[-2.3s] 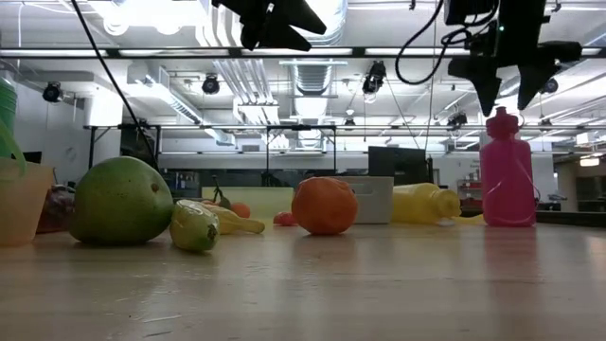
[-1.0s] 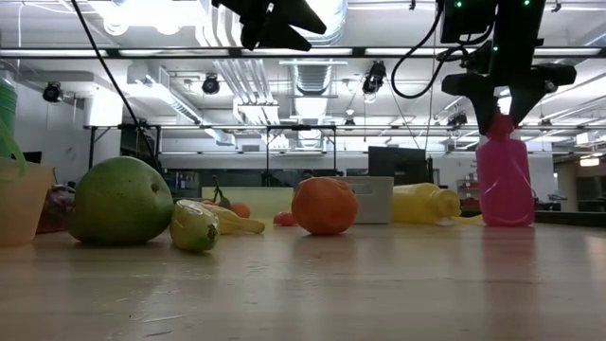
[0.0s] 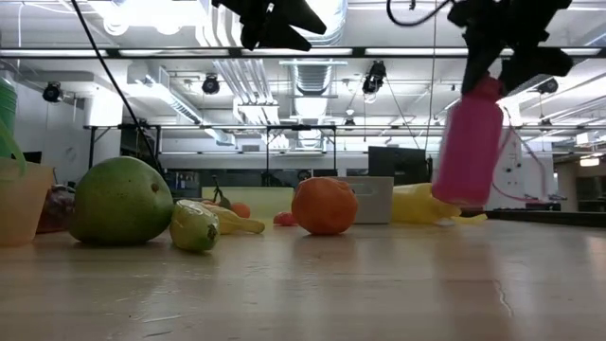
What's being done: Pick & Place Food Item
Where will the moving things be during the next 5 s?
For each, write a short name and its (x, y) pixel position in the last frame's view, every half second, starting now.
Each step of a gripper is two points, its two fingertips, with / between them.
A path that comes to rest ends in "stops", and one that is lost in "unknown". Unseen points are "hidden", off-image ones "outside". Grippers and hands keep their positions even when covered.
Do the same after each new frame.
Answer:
pink water bottle with strap: (471, 143) (402, 99) (339, 76) (279, 66) (204, 62) (132, 77) (145, 103) (158, 113) (166, 121) (155, 123) (149, 123)
robot's right gripper: (464, 93)/(485, 105) (420, 21)/(429, 49) outside/(372, 10) outside outside outside outside outside outside outside outside

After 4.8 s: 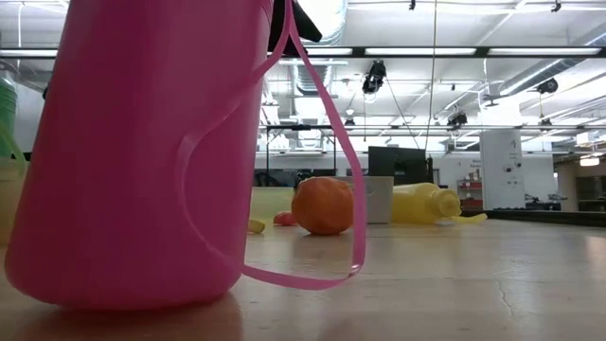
pink water bottle with strap: (149, 123) (146, 124) (141, 126) (137, 128) stops
robot's right gripper: outside outside outside outside outside outside outside outside outside/(455, 17) (458, 2)/(477, 35) outside/(484, 39)

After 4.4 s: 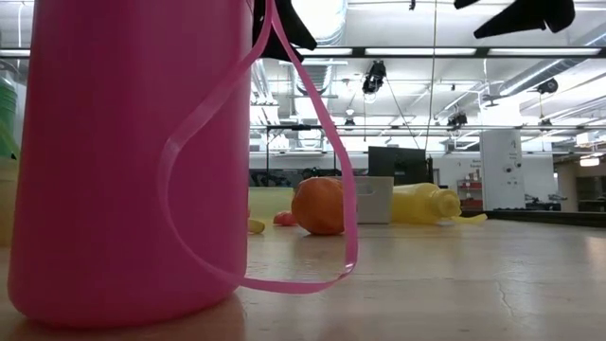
robot's left gripper: (303, 61)/(315, 47) (303, 61)/(315, 47) (303, 61)/(315, 47) (301, 67)/(317, 40) outside outside (276, 15)/outside outside outside outside outside
robot's right gripper: (457, 5)/(475, 34) outside/(483, 39) outside/(482, 37) stops

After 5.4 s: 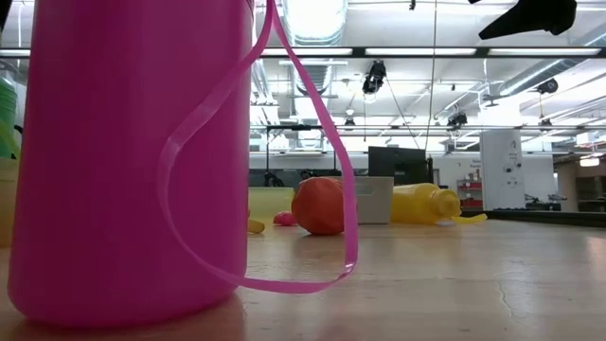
pink water bottle with strap: (135, 129) (122, 126) (122, 126) (122, 126) (122, 126) (122, 126) (122, 126) (122, 126) (115, 125) stops
robot's left gripper: outside outside outside outside outside outside outside outside outside (191, 7)/outside (190, 10)/outside

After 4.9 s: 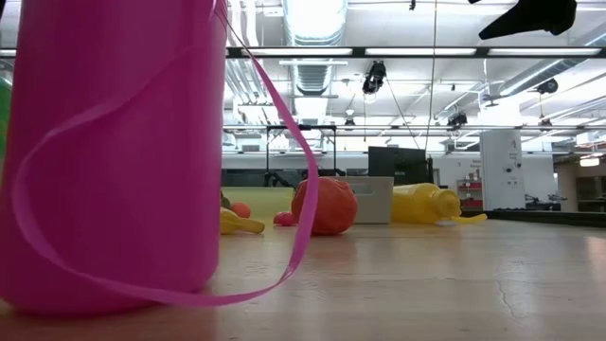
pink water bottle with strap: (115, 123) (113, 118) (102, 106) (59, 71) hidden hidden hidden hidden hidden hidden hidden
robot's left gripper: (194, 9)/outside (181, 4)/outside (177, 1)/outside outside outside outside outside outside outside outside outside

